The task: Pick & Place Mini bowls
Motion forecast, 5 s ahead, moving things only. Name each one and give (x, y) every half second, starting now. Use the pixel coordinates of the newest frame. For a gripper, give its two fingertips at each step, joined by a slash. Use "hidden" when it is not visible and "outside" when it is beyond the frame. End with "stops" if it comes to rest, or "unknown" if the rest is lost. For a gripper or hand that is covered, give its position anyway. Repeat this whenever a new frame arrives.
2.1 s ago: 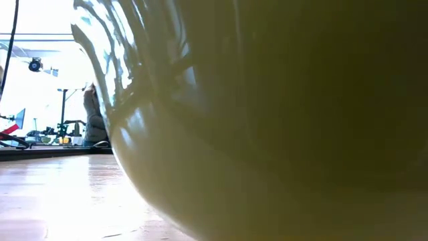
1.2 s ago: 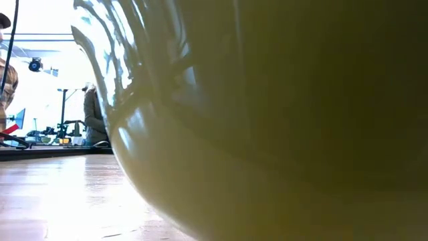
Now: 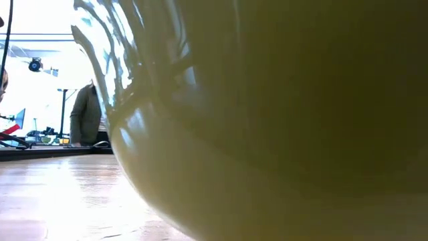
yellow ceramic bowl: (281, 100) (281, 100) (281, 100) (281, 100) (281, 100) (281, 100) (280, 100) (279, 100) (277, 100) (273, 100) (265, 100)

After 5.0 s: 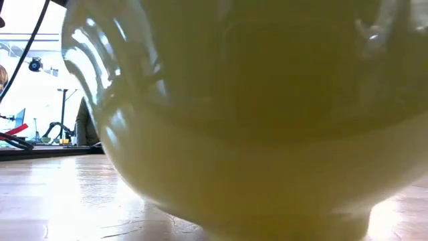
yellow ceramic bowl: (265, 100) (244, 97) (271, 67) (246, 7) (208, 9) (199, 23) (195, 44) (196, 66) (198, 90) (197, 110) (194, 118)
left gripper: outside outside outside (234, 53)/(231, 42) (199, 42)/(200, 33) (186, 42)/(190, 35) (178, 48)/(184, 44) (188, 66)/(192, 63) (195, 88)/(198, 86) (195, 109)/(198, 106) (191, 116)/(194, 114)

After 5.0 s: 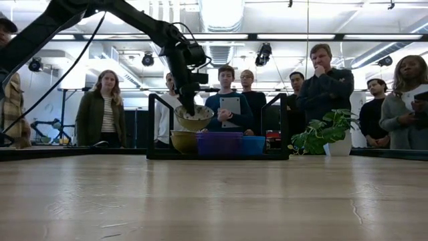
yellow ceramic bowl: (194, 118) (192, 124) (190, 131) (190, 131) (191, 132) (191, 135) stops
left gripper: (191, 116)/(194, 114) (189, 123)/(192, 120) (187, 129)/(190, 127) (188, 129)/(191, 127) (188, 129)/(192, 127) (189, 121)/(194, 121) (192, 108)/(196, 109) (198, 71)/(203, 72) outside outside outside

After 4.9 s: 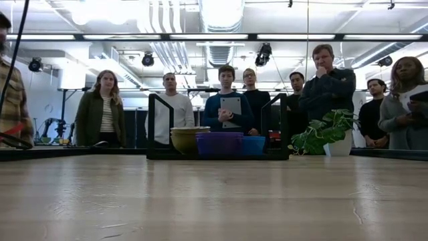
blue plastic bowl: hidden hidden hidden hidden hidden hidden hidden hidden (354, 1) (309, 20) (255, 54)

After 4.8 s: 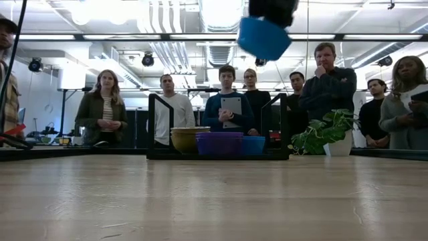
blue plastic bowl: (263, 39) (241, 76) (244, 108) (245, 120) (246, 127) (247, 133) (247, 134) (247, 134) (247, 135) (248, 137) (248, 140)
right gripper: (269, 35)/(272, 37) (249, 75)/(251, 76) (247, 103)/(249, 102) (247, 116)/(249, 116) (247, 121)/(250, 121) (247, 125)/(251, 125) (246, 121)/(251, 121) (243, 122)/(248, 123) (241, 129)/(246, 129) (241, 131)/(246, 131) outside

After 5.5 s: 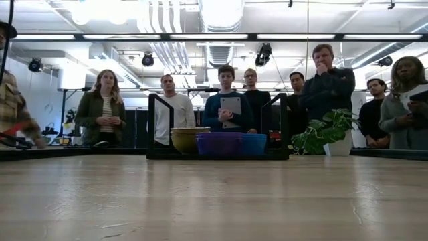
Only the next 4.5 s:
left gripper: outside outside outside outside outside outside outside outside (92, 3)/(96, 3) (97, 17)/(100, 18)

